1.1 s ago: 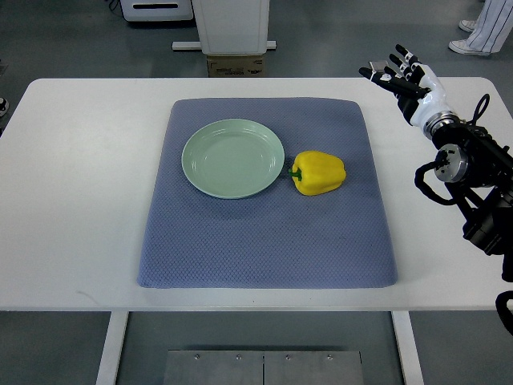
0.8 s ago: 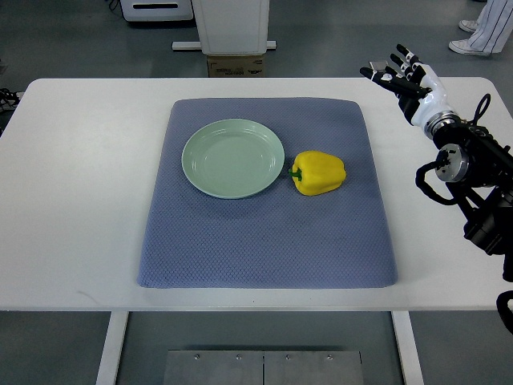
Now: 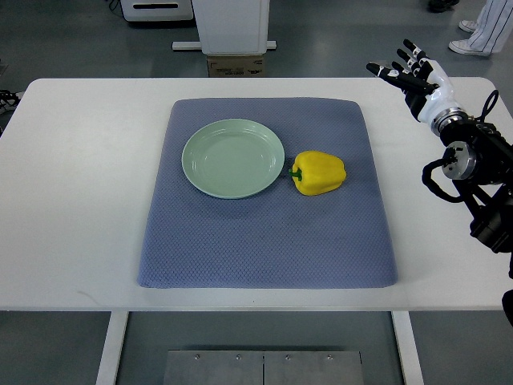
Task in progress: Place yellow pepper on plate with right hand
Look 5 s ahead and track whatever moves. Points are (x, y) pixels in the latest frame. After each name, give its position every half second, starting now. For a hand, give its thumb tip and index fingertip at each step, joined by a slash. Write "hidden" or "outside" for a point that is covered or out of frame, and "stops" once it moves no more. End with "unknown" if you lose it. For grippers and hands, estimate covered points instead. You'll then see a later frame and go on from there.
right robot hand: (368, 66)/(405, 41) (367, 65)/(405, 40) (371, 63)/(409, 37) (355, 81)/(385, 37) (330, 108)/(341, 41) (309, 134)/(301, 61) (302, 164)/(280, 92) (301, 185)/(274, 118) (305, 194)/(278, 129) (310, 198)/(284, 143) (310, 193)/(292, 156)

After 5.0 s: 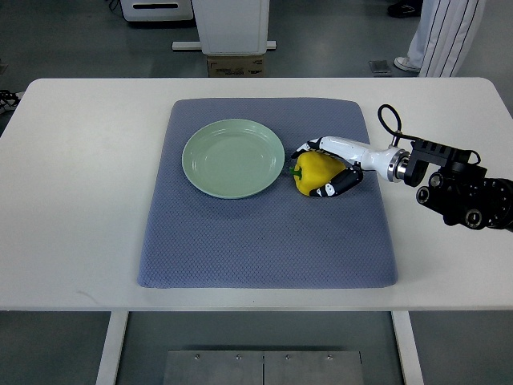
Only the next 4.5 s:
yellow bell pepper: (320, 172) (294, 155) (268, 137) (246, 128) (242, 147) (247, 152) (251, 160) stops
right robot hand: (310, 193)/(292, 156) (283, 176)/(267, 138) (257, 159)/(242, 120) (235, 150)/(220, 110) (232, 169)/(215, 130) (236, 172)/(219, 126) (243, 163)/(230, 95) (280, 134)/(286, 84) (317, 105)/(342, 73) (347, 83)/(387, 64)

